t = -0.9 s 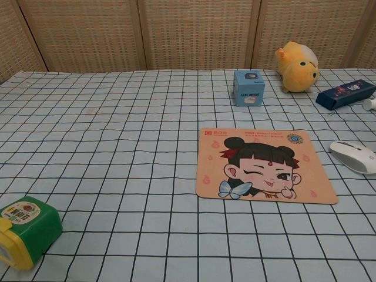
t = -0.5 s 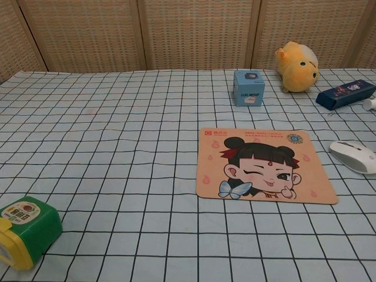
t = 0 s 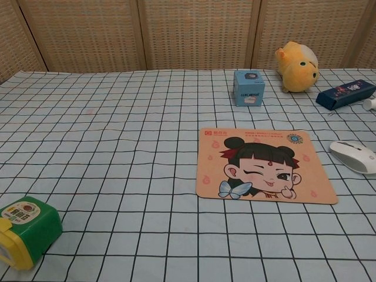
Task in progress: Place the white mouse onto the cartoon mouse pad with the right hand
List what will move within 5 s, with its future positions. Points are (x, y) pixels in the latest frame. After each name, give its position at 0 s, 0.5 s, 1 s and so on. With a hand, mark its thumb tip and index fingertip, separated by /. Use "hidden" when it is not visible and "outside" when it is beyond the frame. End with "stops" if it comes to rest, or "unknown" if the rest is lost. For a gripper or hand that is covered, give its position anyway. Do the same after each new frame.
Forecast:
white computer mouse: (354, 157) (354, 157) (354, 157) (354, 157) (355, 157) (361, 156) (374, 157) stops
five-fingered robot hand: outside outside (338, 147)/(331, 95) (327, 149)/(323, 101) (328, 153)/(322, 107) (334, 151)/(331, 107) (349, 146)/(351, 101) (364, 144)/(364, 102) (372, 140)/(374, 96) (358, 138)/(341, 88) (375, 149)/(364, 110)

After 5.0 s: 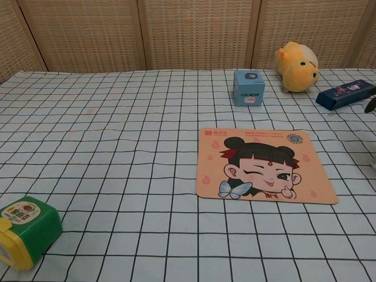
white computer mouse: (375, 160) (375, 160) (375, 160) (375, 160) (375, 159) (374, 150) (321, 142) (271, 150) (261, 158) (257, 156) (257, 156)
five-fingered robot hand: (375, 150)/(365, 112) (375, 159)/(364, 127) (375, 166)/(368, 139) (375, 168)/(375, 148) (375, 169)/(375, 152) (375, 162)/(363, 142) (331, 156)/(305, 135) (286, 161)/(253, 143) (277, 166)/(237, 149) (284, 157)/(234, 138) (310, 146)/(258, 119)

